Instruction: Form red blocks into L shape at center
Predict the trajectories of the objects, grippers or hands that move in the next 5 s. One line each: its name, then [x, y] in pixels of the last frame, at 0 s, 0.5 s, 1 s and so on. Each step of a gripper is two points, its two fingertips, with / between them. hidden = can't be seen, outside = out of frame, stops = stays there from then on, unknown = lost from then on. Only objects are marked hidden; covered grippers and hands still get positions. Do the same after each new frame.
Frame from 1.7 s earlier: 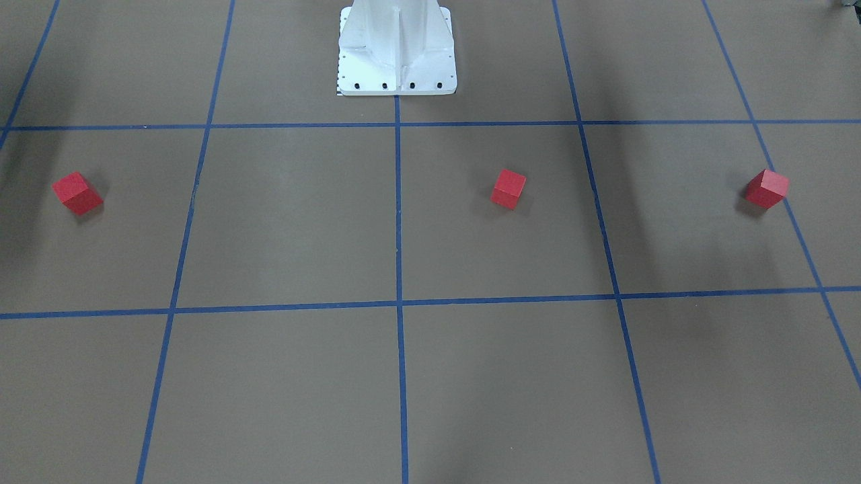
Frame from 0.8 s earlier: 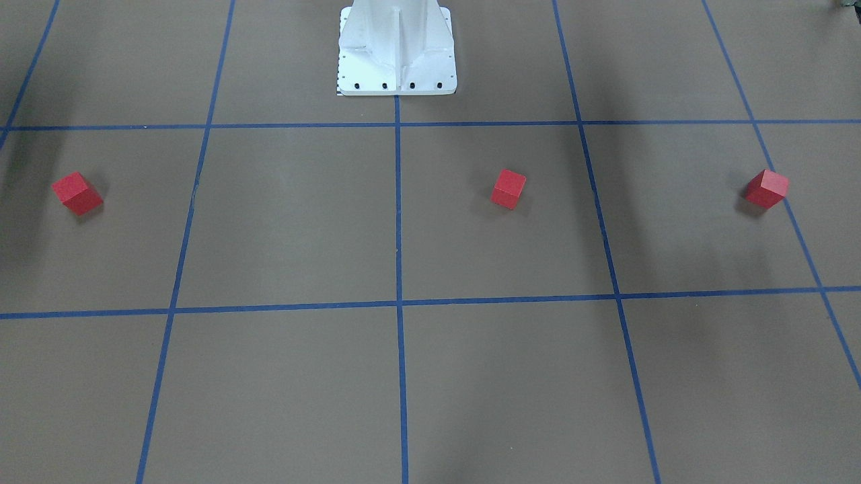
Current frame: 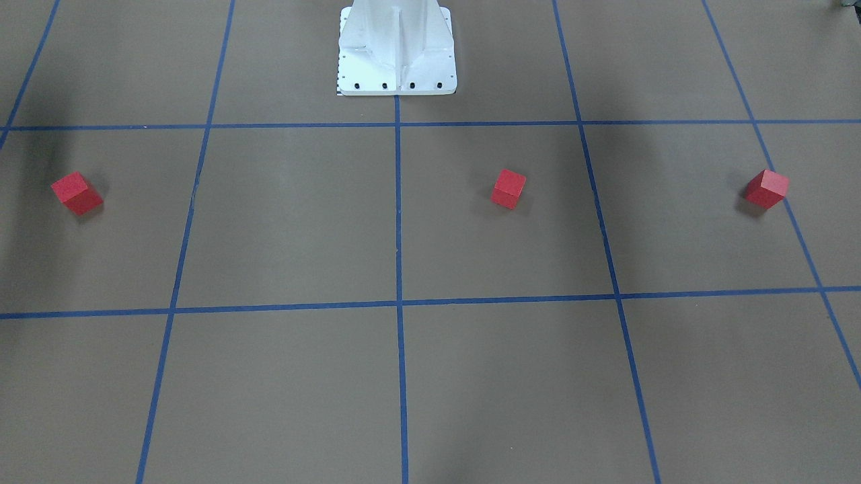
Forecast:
red cube: [78, 194] [78, 194] [78, 194] [78, 194] [78, 194] [78, 194] [78, 194] [87, 194] [166, 196] [246, 198] [334, 192]
robot's right gripper: outside outside outside [62, 179]/[14, 206] [90, 176]/[44, 201] [94, 176]/[48, 200] [101, 176]/[59, 200] [99, 183]/[71, 198] [119, 188]/[93, 203] [231, 195]/[203, 207] [366, 178]/[338, 183]

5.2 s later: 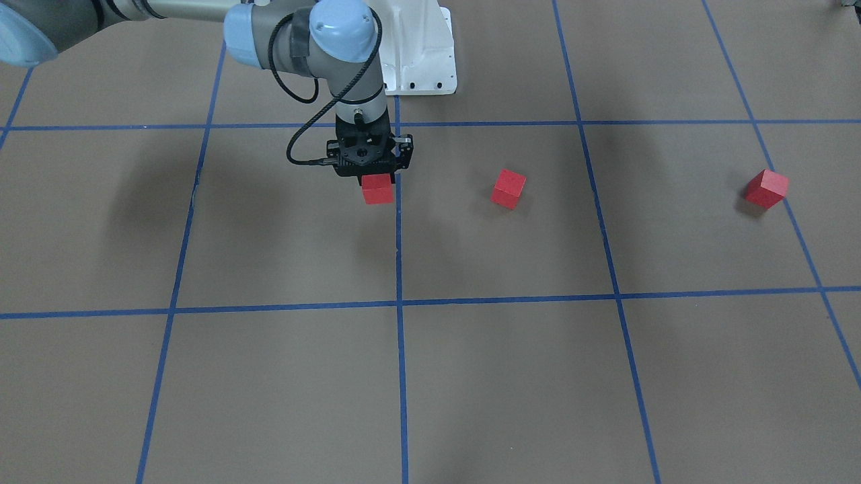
red cube: [378, 187] [389, 187] [398, 187] stops
robot's left gripper: outside outside outside outside outside outside outside/[837, 183] [725, 226]/[674, 204] [593, 214]/[550, 192] [541, 201]/[498, 184] [531, 194]/[489, 178]
robot's right gripper: [395, 175]/[368, 178] [409, 170]/[383, 171] [415, 176]/[390, 177] [415, 177]/[389, 177] [424, 174]/[383, 175] [428, 169]/[381, 173] [360, 206]/[305, 214] [210, 240]/[149, 258] [64, 238]/outside [4, 223]/outside [3, 223]/outside

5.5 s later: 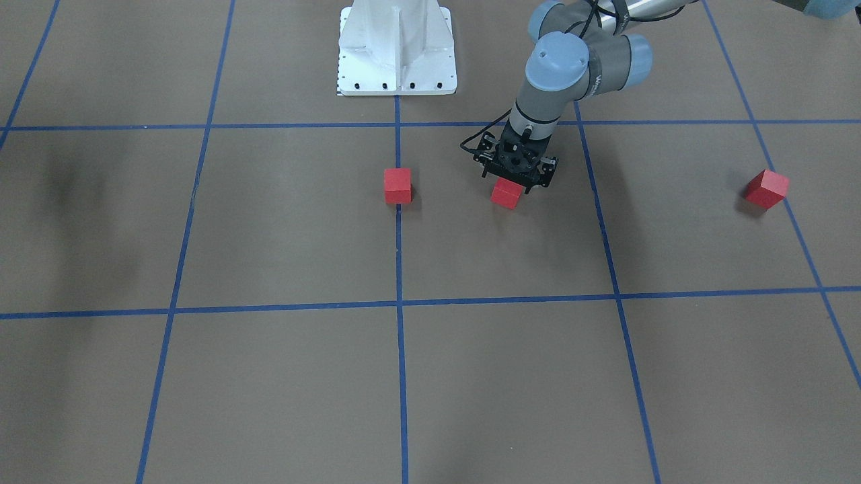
red cube: [509, 190] [503, 189] [476, 188] [437, 187] [421, 200] [405, 213] [393, 223] [396, 222] stops
robot's left gripper: [526, 192]/[486, 176] [517, 192]/[490, 181] [505, 186]/[481, 177] [452, 184]/[424, 180] [410, 203]/[381, 201] [408, 220]/[379, 220] [406, 219]/[379, 219] [408, 218]/[381, 218] [411, 219]/[384, 219] [410, 219]/[383, 219] [406, 214]/[379, 214]

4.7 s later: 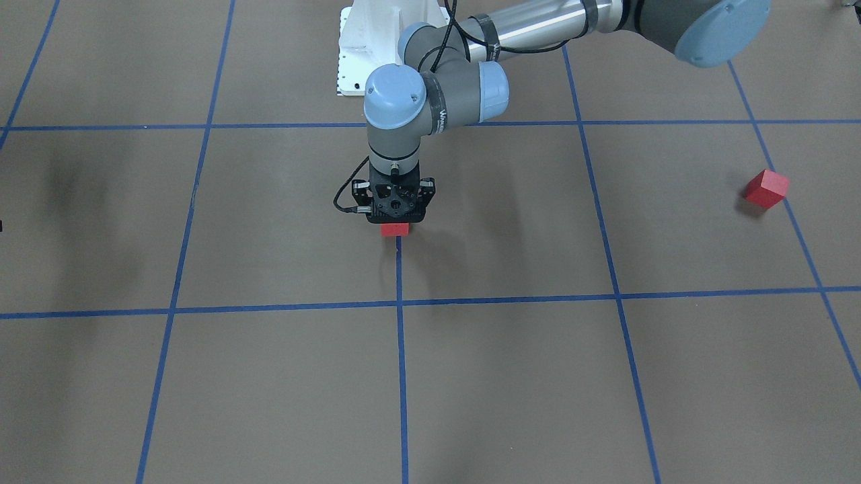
robot's left gripper: [408, 217]/[381, 217] [411, 212]/[384, 212] [418, 205]/[392, 205] [415, 202]/[389, 202] [413, 201]/[386, 201] [412, 200]/[386, 201] [411, 200]/[385, 200] [415, 199]/[382, 200] [420, 198]/[375, 198] [437, 192]/[389, 186] [564, 194]/[516, 180]

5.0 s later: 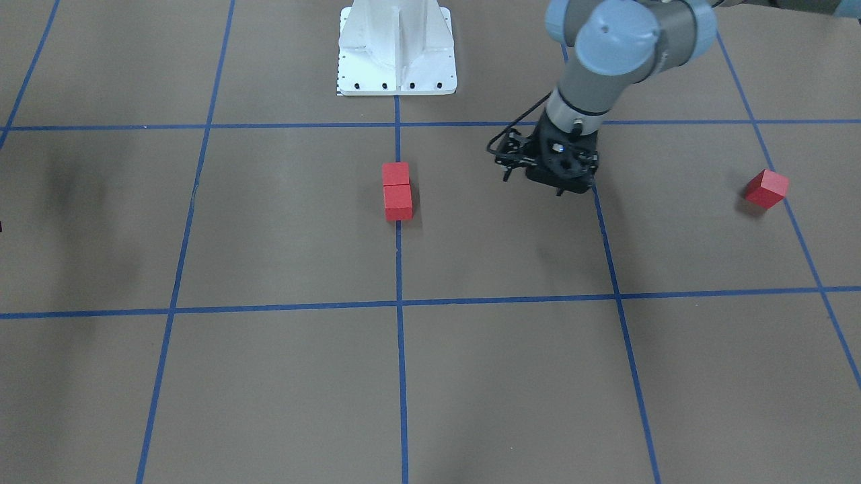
red cube: [766, 190] [766, 190] [766, 190] [766, 190] [766, 190] [766, 190] [765, 190] [763, 192] [741, 206] [703, 231] [663, 254]
robot's left gripper: [552, 193]/[504, 180] [696, 192]/[650, 173] [759, 187]/[720, 170] [787, 181]/[744, 164] [795, 184]/[752, 168] [796, 188]/[753, 174] [794, 189]/[753, 175] [782, 191]/[757, 182] [763, 205]/[739, 194] [729, 240]/[704, 224] [680, 260]/[654, 241]

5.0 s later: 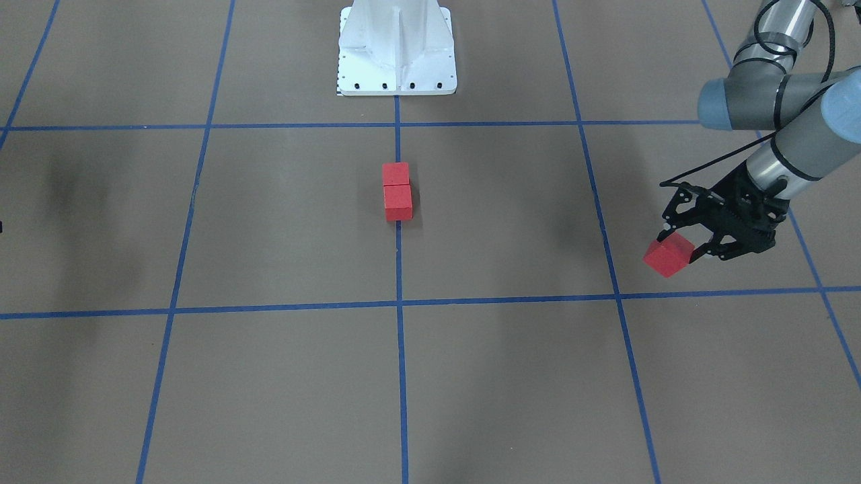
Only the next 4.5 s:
red cube: [669, 254] [597, 254] [587, 260] [578, 256] [565, 240] [549, 225] [491, 211] [469, 206] [450, 201] [435, 198]
robot's left gripper: [685, 259]/[659, 240] [612, 261]/[589, 240] [595, 264]/[572, 241] [610, 273]/[587, 249] [611, 260]/[592, 238] [557, 231]/[545, 210] [492, 219]/[490, 195] [460, 223]/[458, 200] [446, 210]/[443, 187] [437, 207]/[435, 184]

